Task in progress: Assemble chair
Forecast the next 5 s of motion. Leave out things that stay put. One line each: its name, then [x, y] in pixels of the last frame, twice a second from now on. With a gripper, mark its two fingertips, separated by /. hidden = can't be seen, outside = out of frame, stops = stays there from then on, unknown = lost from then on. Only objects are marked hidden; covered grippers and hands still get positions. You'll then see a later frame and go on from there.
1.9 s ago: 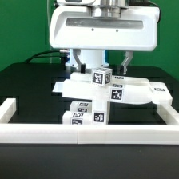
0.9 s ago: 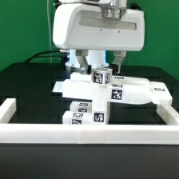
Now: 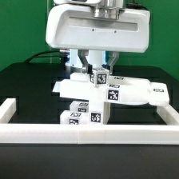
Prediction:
white chair assembly: [110, 98] [109, 98] [112, 99] [116, 99] stops
gripper: [90, 73]/[103, 73] [90, 73]/[105, 74] [91, 72]/[105, 74] [92, 72]/[105, 74] [92, 70]/[110, 73] [97, 65]/[123, 68] [100, 67]/[128, 70] [105, 63]/[135, 66] [107, 63]/[137, 66] [106, 64]/[134, 65] [106, 67]/[132, 68]

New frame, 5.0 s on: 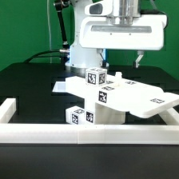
white cube nut with tags: hidden hidden hidden hidden hidden hidden hidden hidden hidden [115, 79] [113, 70]
gripper: [106, 67]/[132, 68] [104, 68]/[129, 69] [108, 80]/[132, 80] [108, 86]/[131, 87] [105, 90]/[128, 91] [107, 93]/[129, 94] [113, 94]/[124, 94] [113, 94]/[123, 94] [108, 85]/[118, 85] [110, 78]/[121, 78] [108, 72]/[119, 72]

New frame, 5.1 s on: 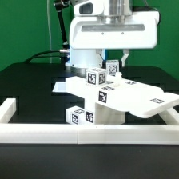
white cube nut with tags: [112, 67] [112, 63] [112, 60] [113, 60] [117, 60] [119, 63] [119, 65] [119, 66] [118, 67] [117, 70] [117, 70]
gripper: [107, 69]/[119, 69] [105, 66]/[117, 66] [106, 55]/[119, 55] [105, 58]/[118, 58] [109, 59]/[122, 60] [111, 62]/[125, 62] [111, 65]/[124, 65] [111, 65]/[124, 65] [111, 65]/[124, 66] [110, 68]/[123, 69] [109, 69]/[123, 69]

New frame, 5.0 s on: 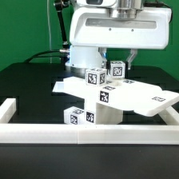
white cube nut with tags: [96, 77] [96, 77] [96, 77] [94, 76] [93, 76] [92, 75] stops
gripper: [109, 69]/[123, 69] [109, 69]/[123, 69] [109, 69]/[123, 69] [110, 68]/[123, 70] [114, 68]/[123, 70] [111, 68]/[128, 72] [106, 68]/[136, 71] [104, 69]/[135, 70] [104, 69]/[133, 69] [112, 69]/[125, 69] [112, 69]/[125, 70]

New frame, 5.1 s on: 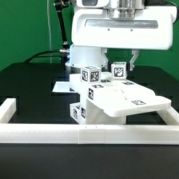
white chair assembly: [113, 98] [112, 98] [111, 98] [111, 98] [111, 98] [111, 98] [111, 98] [111, 98] [111, 98] [110, 97] [108, 97]
white cube nut with tags: [119, 71] [121, 71] [122, 71] [123, 71] [123, 71] [123, 71] [123, 71] [123, 72] [122, 72] [123, 72] [124, 72]
gripper: [112, 69]/[125, 70] [115, 69]/[126, 70] [118, 69]/[126, 71] [112, 68]/[135, 71] [109, 68]/[139, 70] [107, 69]/[138, 69] [109, 70]/[135, 69] [116, 69]/[129, 70] [116, 69]/[129, 70] [119, 69]/[128, 71] [122, 69]/[127, 71]

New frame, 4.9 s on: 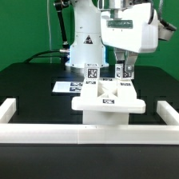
gripper: [121, 69]/[127, 71] [118, 68]/[133, 72] [114, 69]/[141, 71] [113, 70]/[144, 70] [111, 70]/[142, 70] [120, 70]/[133, 70] [120, 70]/[133, 71] [121, 70]/[132, 71] [124, 70]/[131, 71] [119, 69]/[141, 72] [116, 70]/[147, 71]

